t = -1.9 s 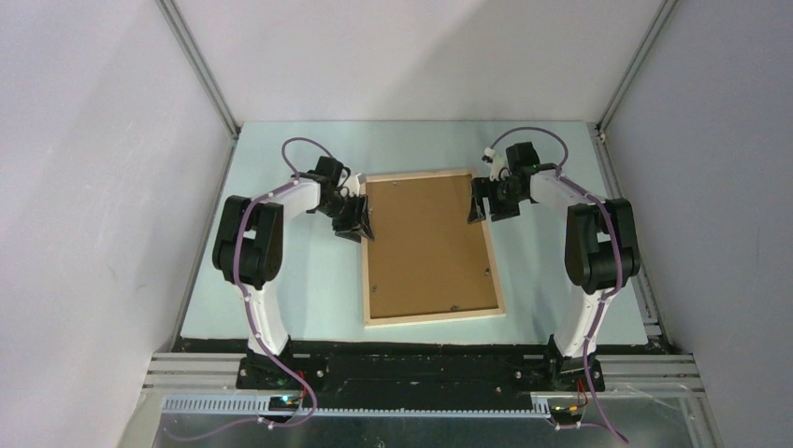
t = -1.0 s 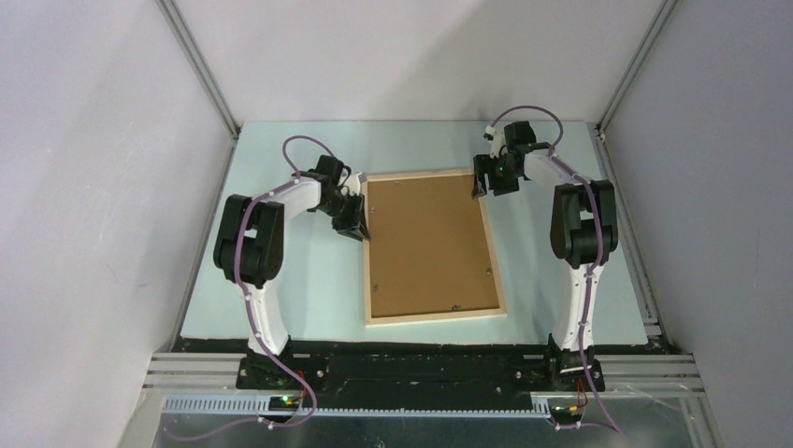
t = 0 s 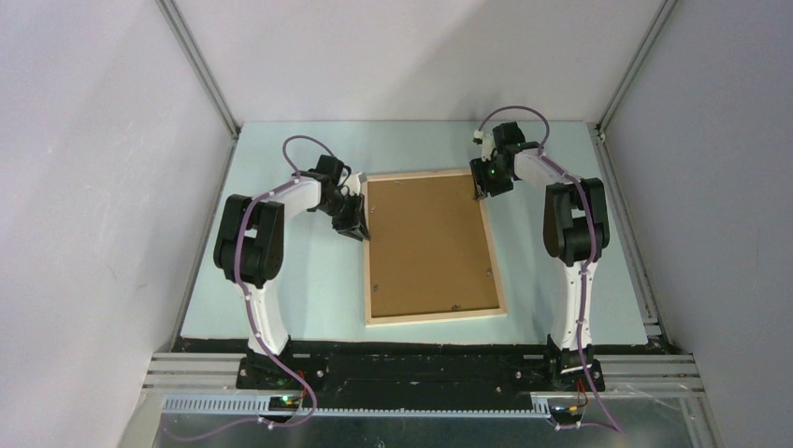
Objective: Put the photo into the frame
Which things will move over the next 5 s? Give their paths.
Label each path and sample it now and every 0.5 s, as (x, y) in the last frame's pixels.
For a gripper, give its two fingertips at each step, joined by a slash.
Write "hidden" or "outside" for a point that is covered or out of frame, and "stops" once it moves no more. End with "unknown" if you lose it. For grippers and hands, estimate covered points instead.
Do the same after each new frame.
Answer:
robot's right gripper: (477, 198)/(491, 195) (476, 200)/(491, 196) (479, 192)/(497, 190) (489, 232)/(510, 228) (487, 266)/(507, 257) (485, 267)/(503, 259) (484, 270)/(500, 261) (485, 270)/(499, 262) (487, 269)/(498, 263) (489, 269)/(498, 264) (487, 257)/(506, 250)

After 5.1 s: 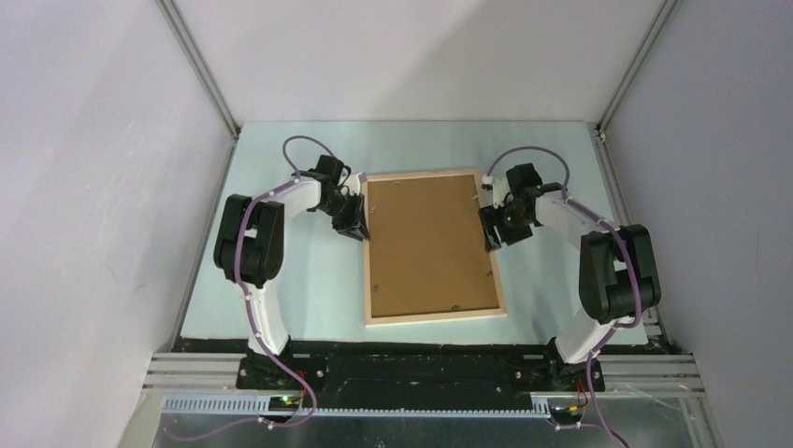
wooden picture frame: (428, 246) (430, 246) (434, 246) (438, 251) (442, 255) stops
robot's left gripper: (365, 239)/(369, 238) (367, 238)/(371, 237) (369, 237)/(373, 237) (362, 229)/(383, 231) (366, 214)/(386, 215) (374, 215)/(389, 218) (377, 216)/(387, 219) (378, 216)/(385, 217) (371, 216)/(393, 221) (364, 254)/(389, 265) (372, 278)/(395, 294)
robot's right gripper: (488, 250)/(506, 244) (483, 236)/(498, 234) (491, 233)/(492, 233) (496, 236)/(497, 236) (503, 242)/(504, 242) stops

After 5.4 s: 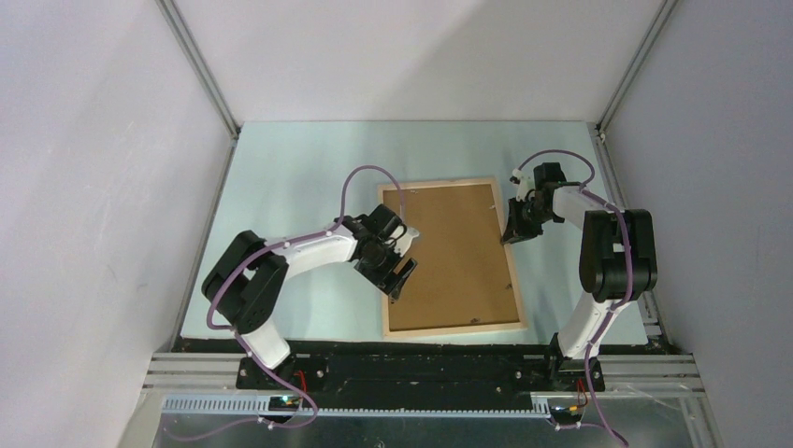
wooden picture frame: (446, 256) (446, 256) (446, 256) (446, 256) (446, 256) (447, 253) (452, 241) (457, 231) (447, 238) (426, 264) (426, 264)
robot's left gripper: (377, 281)/(397, 298) (379, 282)/(397, 298) (380, 285)/(394, 297) (380, 285)/(393, 297) (376, 281)/(398, 300) (361, 259)/(387, 276) (328, 235)/(358, 246) (322, 222)/(353, 231) (328, 210)/(358, 217) (336, 221)/(365, 226) (331, 232)/(358, 239)
robot's right gripper: (506, 241)/(507, 241) (506, 241)/(507, 241) (506, 241)/(507, 241) (506, 241)/(507, 241) (506, 241)/(507, 241) (507, 241)/(508, 241) (509, 219)/(510, 219) (506, 201)/(507, 201) (483, 200)/(483, 199) (450, 212)/(450, 211) (446, 213)/(448, 208)

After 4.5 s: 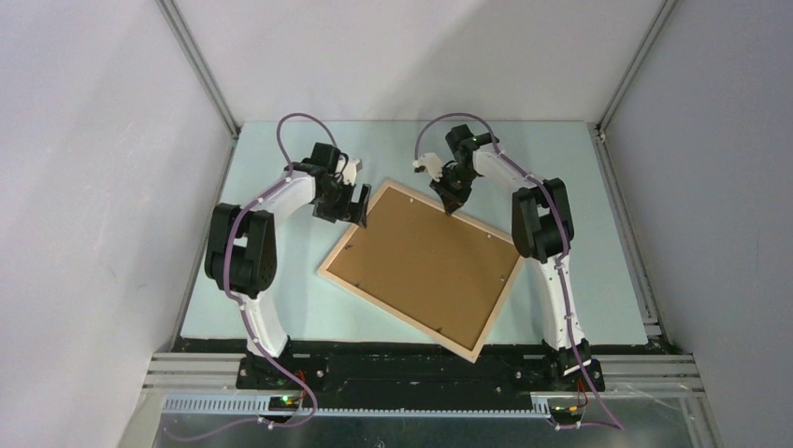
wooden picture frame: (426, 264) (426, 264) (426, 264) (427, 263) (430, 258) (432, 255) stops
robot's left gripper: (336, 220)/(365, 225) (331, 232)/(358, 239) (347, 224)/(362, 227) (358, 226)/(359, 226) (359, 228)/(359, 228) (356, 235)/(356, 235) (355, 240)/(356, 240) (351, 251)/(360, 249) stops
robot's right gripper: (450, 212)/(450, 211) (446, 213)/(448, 208) (459, 210)/(472, 199) (494, 233)/(514, 223) (513, 255)/(534, 248) (513, 246)/(526, 245) (515, 231)/(518, 231) (506, 218)/(520, 218) (506, 229)/(520, 228) stops

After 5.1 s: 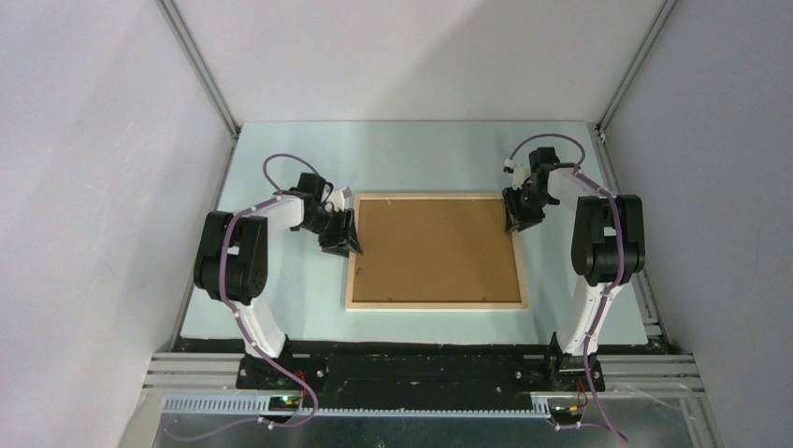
robot's left gripper: (350, 255)/(362, 253) (350, 255)/(361, 253) (349, 255)/(361, 253) (345, 254)/(358, 253) (345, 253)/(358, 252) (341, 253)/(361, 253) (348, 263)/(369, 269) (353, 265)/(368, 272) (355, 265)/(364, 269) stops

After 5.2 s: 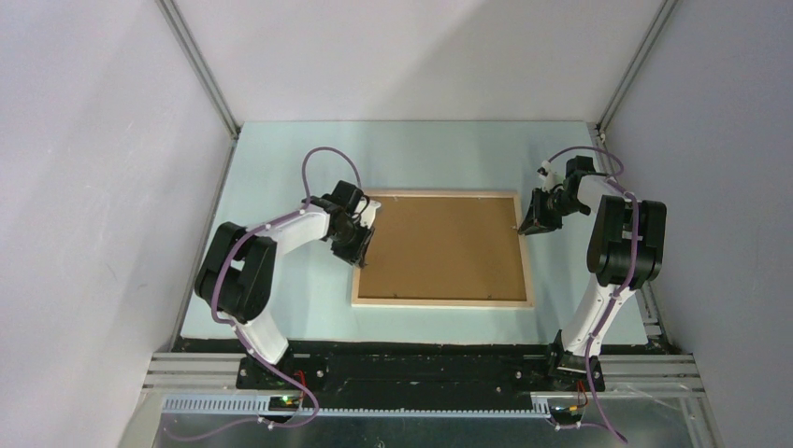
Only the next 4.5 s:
wooden picture frame: (441, 249) (441, 249) (441, 249) (441, 249) (441, 249) (441, 249) (440, 247) (436, 243) (427, 239) (426, 239)
robot's left gripper: (356, 263)/(362, 266) (348, 256)/(366, 263) (343, 251)/(366, 261) (339, 242)/(365, 256) (339, 234)/(364, 247) (353, 229)/(366, 233) (359, 229)/(364, 229) (356, 223)/(360, 222) (346, 218)/(350, 217) (342, 220)/(352, 217)
robot's right gripper: (522, 232)/(524, 233) (522, 232)/(524, 233) (521, 232)/(524, 233) (518, 232)/(524, 234) (511, 226)/(527, 227) (506, 230)/(526, 226) (498, 243)/(519, 232) (490, 250)/(509, 236) (467, 281)/(479, 259) (457, 300)/(465, 276)

